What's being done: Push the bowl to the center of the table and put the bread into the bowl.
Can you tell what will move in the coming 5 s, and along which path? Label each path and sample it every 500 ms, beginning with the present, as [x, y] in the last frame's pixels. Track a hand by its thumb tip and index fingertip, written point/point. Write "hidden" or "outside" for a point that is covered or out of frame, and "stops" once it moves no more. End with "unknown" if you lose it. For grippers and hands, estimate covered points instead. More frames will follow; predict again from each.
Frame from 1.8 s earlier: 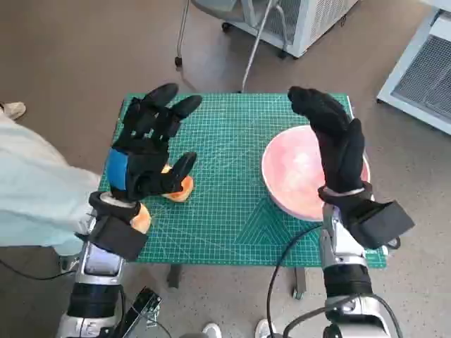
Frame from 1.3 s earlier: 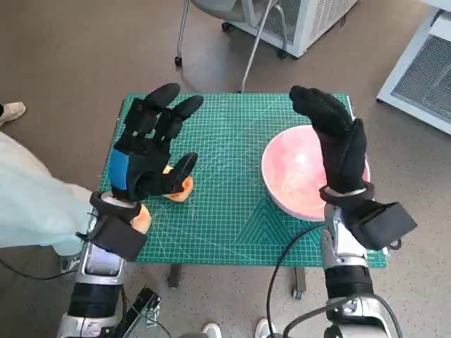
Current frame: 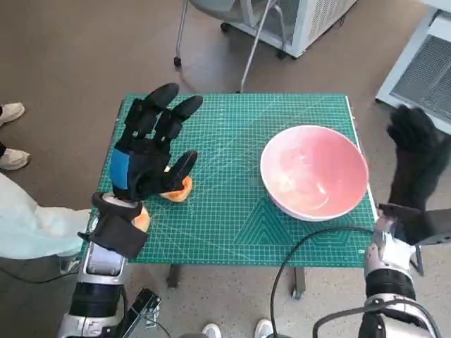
pink bowl: [315, 173] [315, 173] [306, 172] [294, 170] [267, 163] [251, 163] stops
hand on the left: [195, 153]/[176, 86] [195, 154]/[177, 87] [192, 154]/[173, 88] [187, 156]/[168, 90] [180, 160]/[161, 98] [174, 161]/[155, 101] [163, 162]/[145, 103] [157, 172]/[154, 116] [150, 182]/[162, 130] [146, 190]/[170, 142] [150, 192]/[173, 151]
hand on the right: [449, 137]/[419, 110] [438, 150]/[410, 132] [417, 148]/[387, 133] [396, 144]/[364, 130] [374, 126]/[343, 113] [354, 119]/[323, 111] [362, 115]/[328, 107] [364, 116]/[321, 99] [367, 117]/[314, 90] [368, 118]/[309, 84] [368, 121]/[309, 86]

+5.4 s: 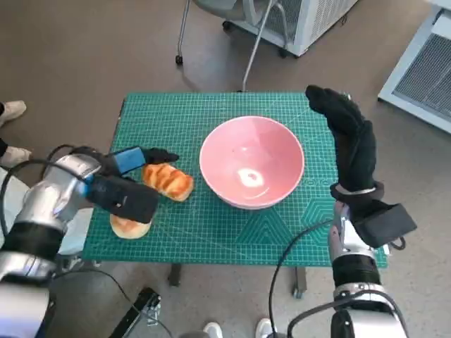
long ridged bread: [167, 180] [170, 179] [173, 180] [165, 167] [151, 106] [182, 82] [240, 126] [253, 151] [244, 170] [241, 181] [241, 181]
hand on the left: [154, 193]/[176, 157] [164, 193]/[188, 160] [168, 193]/[192, 169] [159, 181]/[183, 155] [149, 126]/[170, 89] [178, 102]/[201, 63] [232, 144]/[262, 114] [244, 167]/[273, 140] [237, 165]/[270, 135] [226, 159]/[258, 114] [182, 175]/[210, 119]
hand on the right: [368, 123]/[309, 88] [363, 127]/[305, 93] [366, 130]/[308, 96] [368, 131]/[310, 98] [369, 130]/[311, 96] [369, 131]/[310, 96] [371, 132]/[311, 97] [374, 138]/[315, 101] [376, 139]/[318, 101] [374, 138]/[316, 99] [370, 137]/[311, 100]

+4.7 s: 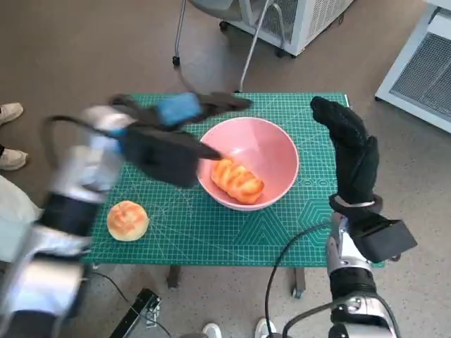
round bread bun: [130, 219] [130, 219] [130, 219] [130, 219] [130, 217] [130, 210] [128, 208] [127, 146] [184, 131] [255, 132] [261, 151]
hand on the left: [220, 156]/[250, 104] [157, 187]/[184, 130] [107, 215]/[132, 155] [109, 237]/[136, 179] [125, 242]/[150, 194] [132, 232]/[158, 197] [133, 226]/[155, 206] [129, 165]/[156, 144] [188, 152]/[215, 133] [263, 154]/[288, 140] [268, 170]/[290, 157]
hand on the right: [372, 138]/[314, 99] [369, 137]/[309, 100] [366, 135]/[305, 100] [365, 133]/[302, 100] [365, 132]/[301, 100] [367, 133]/[304, 100] [371, 133]/[308, 99] [371, 133]/[308, 99] [373, 133]/[309, 99] [376, 133]/[312, 99] [378, 139]/[316, 103]

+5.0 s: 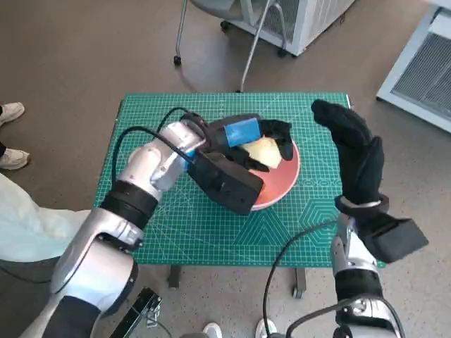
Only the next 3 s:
round bread bun: [261, 151] [254, 156] [262, 158] stops
hand on the left: [268, 170]/[290, 157] [258, 171]/[289, 137] [256, 161]/[280, 114] [229, 150]/[247, 96] [208, 142]/[209, 88] [203, 138]/[194, 79] [202, 137]/[190, 74]
hand on the right: [378, 139]/[316, 103] [381, 139]/[320, 101] [384, 135]/[321, 96] [392, 126]/[323, 84] [393, 118]/[322, 74] [391, 112]/[321, 69] [390, 109]/[321, 66]

